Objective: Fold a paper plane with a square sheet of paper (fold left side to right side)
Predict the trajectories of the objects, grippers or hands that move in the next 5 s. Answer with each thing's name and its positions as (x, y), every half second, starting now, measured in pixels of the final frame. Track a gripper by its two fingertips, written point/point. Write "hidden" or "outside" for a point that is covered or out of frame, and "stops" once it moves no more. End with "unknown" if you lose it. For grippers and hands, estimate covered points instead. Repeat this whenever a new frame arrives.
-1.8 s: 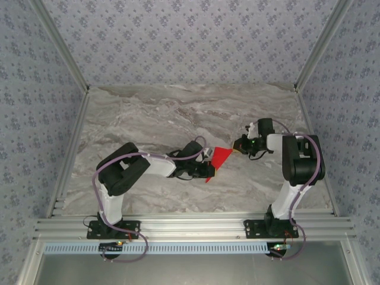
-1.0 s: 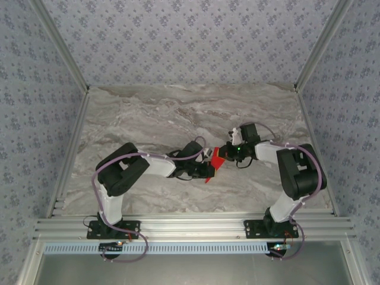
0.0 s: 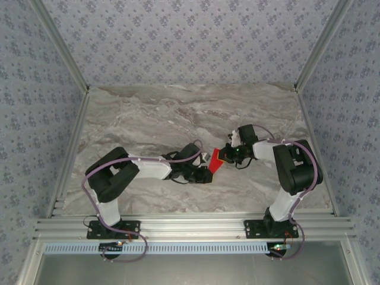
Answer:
robot's left gripper: (210, 181)/(212, 181) (209, 182)/(211, 182) (209, 183)/(211, 183) (205, 187)/(207, 187) (216, 169)/(218, 169) (212, 175)/(214, 175) (209, 179)/(211, 179) (200, 186)/(201, 186) (189, 175)/(192, 175) (176, 162)/(184, 162) (169, 164)/(179, 163)
robot's right gripper: (218, 158)/(218, 158) (218, 158)/(218, 158) (218, 158)/(218, 158) (218, 158)/(218, 158) (219, 158)/(219, 158) (219, 158)/(219, 158) (220, 159)/(220, 159) (220, 159)/(220, 159) (222, 141)/(230, 143) (214, 156)/(230, 160) (218, 165)/(219, 165)

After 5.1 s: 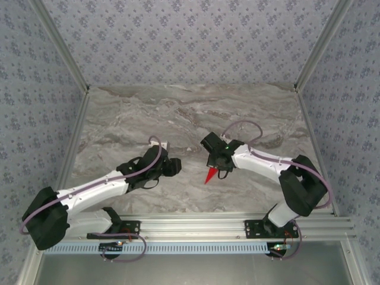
red paper plane: (218, 162) (214, 163) (210, 164) (207, 162) (206, 153) (204, 145) (205, 138) (207, 136) stops
robot's left gripper: (168, 163)/(178, 163) (156, 161)/(169, 161) (153, 163)/(167, 162) (152, 163)/(167, 162) (151, 164)/(166, 163) (150, 164)/(166, 164) (149, 164)/(169, 165) (149, 166)/(168, 167) (146, 166)/(165, 165) (122, 158)/(140, 149) (101, 152)/(122, 145)
robot's right gripper: (217, 164)/(218, 164) (206, 160)/(206, 161) (208, 160)/(221, 160) (203, 173)/(216, 172) (204, 173)/(211, 172) (203, 171)/(204, 171) (206, 140)/(206, 140) (206, 143)/(209, 143) (204, 143)/(212, 142) (215, 135)/(235, 133) (258, 148)/(280, 153)

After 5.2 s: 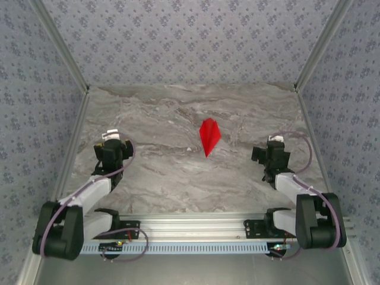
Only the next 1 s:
robot's left gripper: (103, 145)/(124, 141) (109, 143)/(129, 141) (107, 136)/(127, 134)
robot's right gripper: (258, 149)/(279, 153) (253, 139)/(274, 140) (252, 136)/(272, 137)

